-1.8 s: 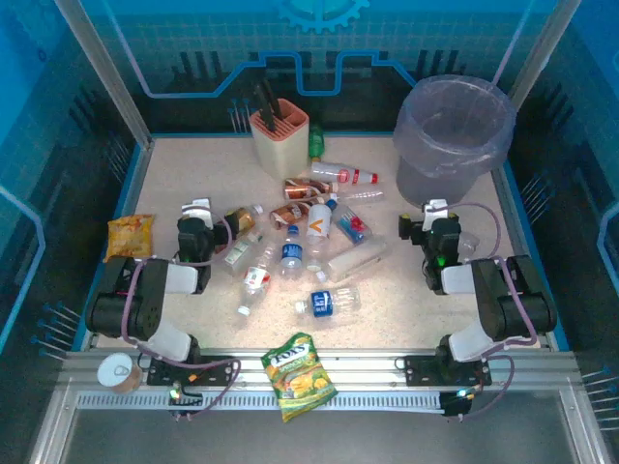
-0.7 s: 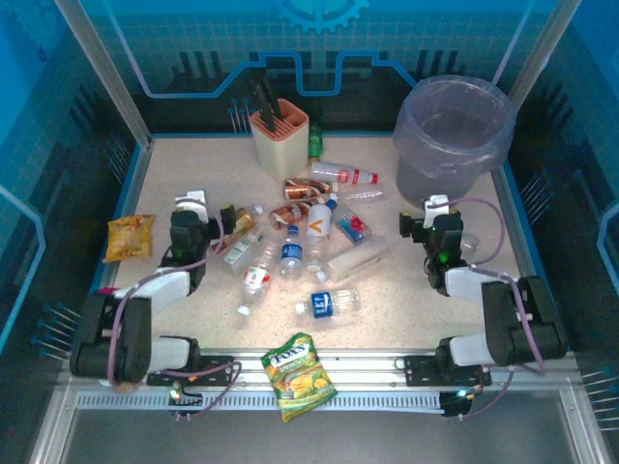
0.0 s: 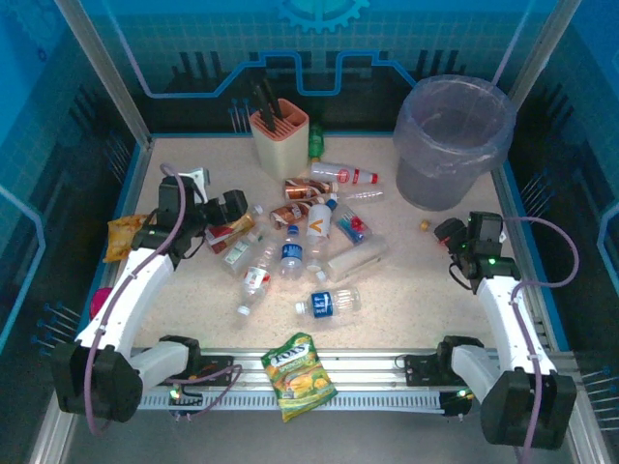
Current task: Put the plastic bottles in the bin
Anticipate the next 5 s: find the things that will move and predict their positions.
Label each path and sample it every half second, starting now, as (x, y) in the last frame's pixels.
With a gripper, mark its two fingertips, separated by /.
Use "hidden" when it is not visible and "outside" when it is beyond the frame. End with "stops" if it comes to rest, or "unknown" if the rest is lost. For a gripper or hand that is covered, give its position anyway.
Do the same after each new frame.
clear bottle with yellow cap: (451, 238) (451, 238) (452, 233) (453, 229) (454, 232) (458, 230) (478, 208) (488, 174) (469, 118) (456, 121) (448, 138)
robot's left gripper: (210, 207)/(241, 199) (211, 214)/(242, 205) (210, 211)/(241, 202) (210, 212)/(241, 202) (211, 212)/(242, 202) (210, 211)/(241, 201) (210, 204)/(243, 196) (208, 208)/(241, 207) (213, 218)/(245, 221) (214, 209)/(246, 212) (208, 216)/(240, 220)
robot's right gripper: (446, 230)/(464, 256) (448, 232)/(452, 261) (446, 215)/(448, 241) (458, 219)/(460, 240) (455, 214)/(457, 246) (449, 225)/(450, 245) (465, 210)/(469, 230) (488, 163)/(501, 181) (458, 100)/(477, 110) (443, 116)/(461, 120) (428, 135)/(460, 141)

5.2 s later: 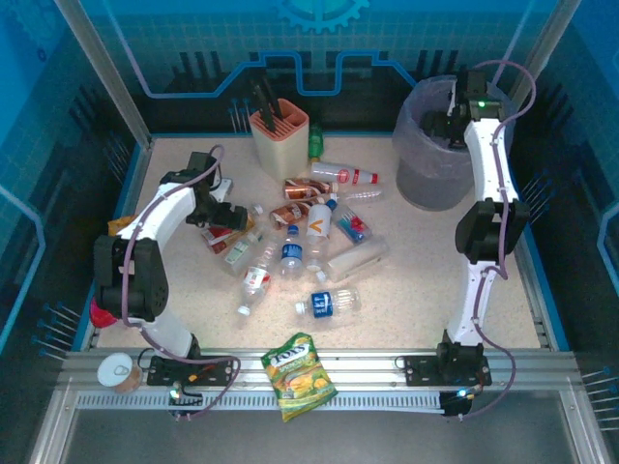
bottle with red and gold label: (231, 228) (231, 228) (231, 225) (232, 215) (232, 205) (263, 201) (299, 201) (310, 201) (340, 179) (396, 143) (433, 132)
robot's left gripper: (207, 221)/(239, 226) (207, 228)/(237, 233) (212, 228)/(232, 231) (210, 229)/(240, 232) (211, 226)/(234, 227) (265, 206)/(286, 212) (288, 211)/(306, 215) (301, 214)/(317, 218) (297, 207)/(319, 213) (240, 216)/(271, 218) (225, 238)/(258, 240)
robot's right gripper: (427, 132)/(460, 138) (437, 103)/(474, 111) (404, 145)/(435, 155) (373, 180)/(402, 187) (361, 185)/(389, 190) (310, 196)/(334, 201) (302, 187)/(322, 195) (300, 180)/(317, 188) (320, 169)/(333, 174) (420, 90)/(439, 96) (457, 87)/(477, 96)

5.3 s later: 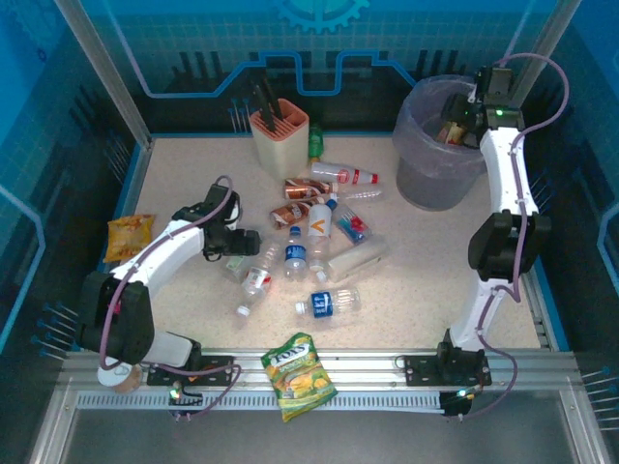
square clear bottle with pale green label: (242, 255) (239, 254) (237, 254) (235, 247) (268, 218) (300, 212) (309, 216) (313, 202) (395, 129) (445, 110) hidden
robot's left gripper: (223, 249)/(252, 249) (220, 257)/(249, 255) (222, 264)/(249, 262) (227, 266)/(245, 264) (253, 230)/(270, 231) (295, 228)/(309, 230) (301, 234)/(314, 236) (298, 232)/(317, 236) (265, 247)/(296, 251) (247, 272)/(280, 273) (247, 284)/(280, 284)
robot's right gripper: (450, 110)/(470, 117) (439, 132)/(467, 140) (447, 105)/(482, 116) (435, 123)/(471, 133) (358, 183)/(385, 186) (308, 203)/(326, 206) (304, 195)/(317, 197) (307, 189)/(316, 189) (393, 99)/(406, 100) (459, 77)/(472, 81) (441, 115)/(453, 117)

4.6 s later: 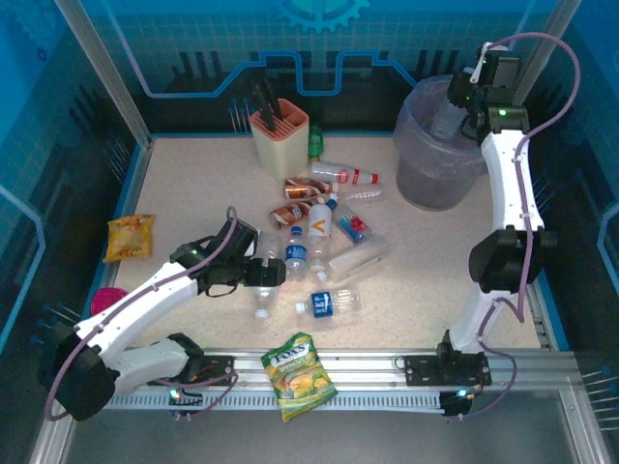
white-capped bottle with red and white label: (267, 276) (267, 276) (267, 276) (272, 269) (284, 254) (295, 238) (300, 231) (302, 230) (318, 196) (432, 104) (469, 85)
robot's left gripper: (246, 275)/(280, 275) (247, 285)/(280, 285) (247, 293)/(280, 293) (249, 298)/(275, 298) (256, 292)/(272, 291) (283, 260)/(295, 261) (294, 258)/(303, 259) (295, 258)/(305, 259) (284, 253)/(308, 257) stops
robot's right gripper: (457, 83)/(471, 86) (438, 123)/(449, 125) (434, 122)/(465, 131) (454, 91)/(492, 101) (372, 177)/(397, 181) (312, 219)/(328, 220) (301, 211)/(317, 214) (301, 206)/(314, 208) (311, 184)/(321, 186) (448, 71)/(460, 75) (489, 53)/(504, 57)

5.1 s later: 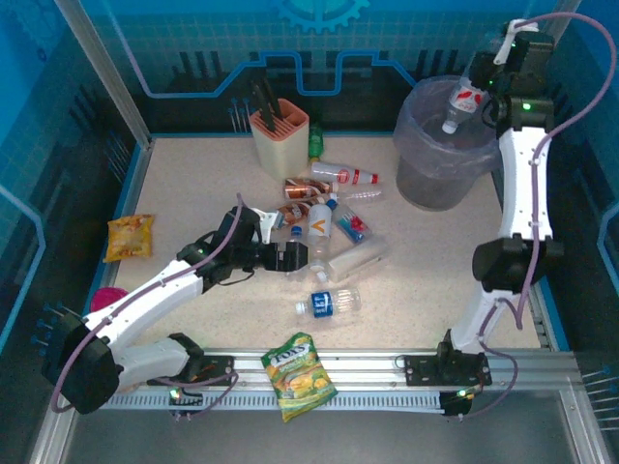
white-capped bottle with red and white label: (472, 86) (452, 127) (448, 150) (455, 155) (455, 154) (456, 153) (457, 152) (458, 151) (458, 150) (460, 151) (465, 153)
green bottle: (315, 143) (315, 143) (315, 143) (315, 143) (315, 143) (315, 143) (315, 143) (315, 142) (315, 138) (320, 144) (327, 117)
robot's left gripper: (281, 253)/(307, 256) (276, 258)/(304, 259) (275, 257)/(304, 258) (273, 254)/(302, 255) (255, 248)/(284, 243) (249, 252)/(278, 247) stops
robot's right gripper: (480, 60)/(495, 63) (450, 111)/(462, 114) (440, 113)/(470, 121) (462, 80)/(499, 89) (380, 100)/(408, 99) (325, 136)/(342, 136) (321, 144)/(335, 150) (308, 151)/(324, 159) (311, 155)/(321, 160) (317, 162)/(323, 165) (329, 148)/(335, 149)

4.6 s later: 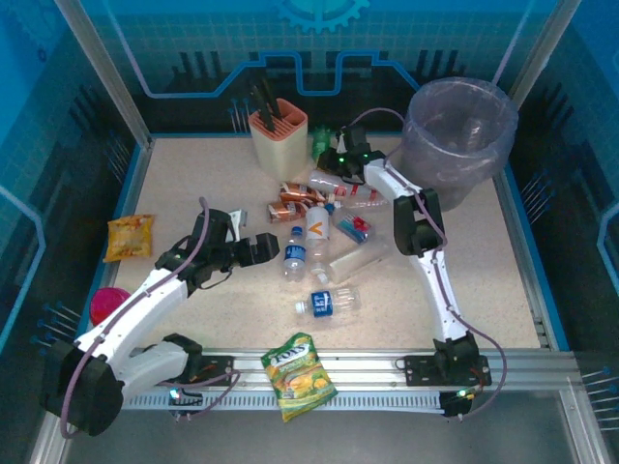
green bottle: (321, 145) (328, 110) (374, 84) (477, 71) (471, 119) hidden hidden hidden hidden hidden hidden
white-capped bottle with blue label: (330, 303) (330, 303) (330, 303) (330, 303) (330, 303) (330, 303) (330, 303) (330, 303) (331, 300) (329, 281) (318, 249)
clear bottle with red cap: (341, 187) (345, 179) (349, 173) (353, 169) stops
robot's left gripper: (248, 252)/(276, 246) (248, 254)/(277, 247) (253, 248)/(280, 242) (261, 223)/(290, 216) (260, 219)/(286, 206) (261, 223)/(286, 208) (275, 250)/(302, 250) (299, 298)/(321, 322) (304, 297)/(320, 318) (311, 291)/(323, 306) (292, 251)/(308, 257)
robot's right gripper: (319, 164)/(325, 166) (330, 138)/(335, 139) (341, 103)/(347, 103) (468, 98)/(476, 100) (466, 151)/(474, 152) (456, 142)/(486, 147) (442, 140)/(477, 145) (422, 167)/(449, 173) (421, 169)/(448, 174) (419, 176)/(443, 181) (356, 210)/(379, 211)

